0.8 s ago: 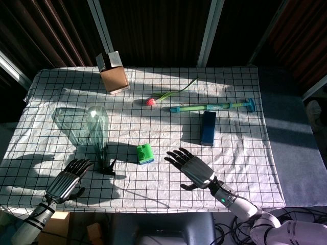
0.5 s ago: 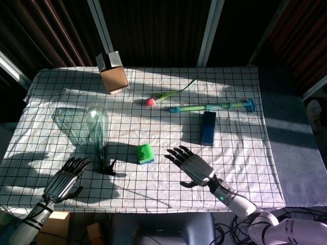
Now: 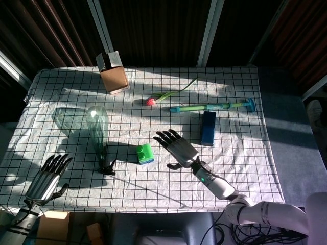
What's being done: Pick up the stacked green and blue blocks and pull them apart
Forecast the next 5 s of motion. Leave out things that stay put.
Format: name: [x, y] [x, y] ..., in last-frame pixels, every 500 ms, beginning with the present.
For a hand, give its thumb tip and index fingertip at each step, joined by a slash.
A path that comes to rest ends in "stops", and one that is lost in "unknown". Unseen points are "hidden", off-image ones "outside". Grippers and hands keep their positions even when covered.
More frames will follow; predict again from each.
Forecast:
green toy block: [145, 153] [145, 153] [145, 152] [137, 150] [123, 149] [112, 146] [109, 148] [111, 145] [130, 132] [163, 130] [180, 141]
blue toy block: [146, 157] [146, 157] [145, 156] [133, 153] [118, 153] [106, 152] [104, 153] [103, 149] [92, 147] [83, 153] [83, 161]
left robot hand: [67, 184]/[73, 158] [63, 185]/[67, 158] [62, 185]/[67, 158] [69, 182]/[70, 154] [86, 176]/[91, 145] [102, 169]/[105, 136] [102, 165]/[103, 138] [100, 162]/[101, 138] [88, 159]/[87, 137] [80, 163]/[78, 143] [80, 171]/[79, 149]
right robot hand: [167, 165]/[153, 138] [149, 161]/[138, 142] [144, 159]/[135, 143] [137, 159]/[127, 140] [125, 158]/[115, 136] [115, 157]/[106, 133] [112, 159]/[103, 135] [114, 156]/[105, 132] [132, 142]/[125, 118] [164, 139]/[158, 118] [180, 150]/[173, 131]

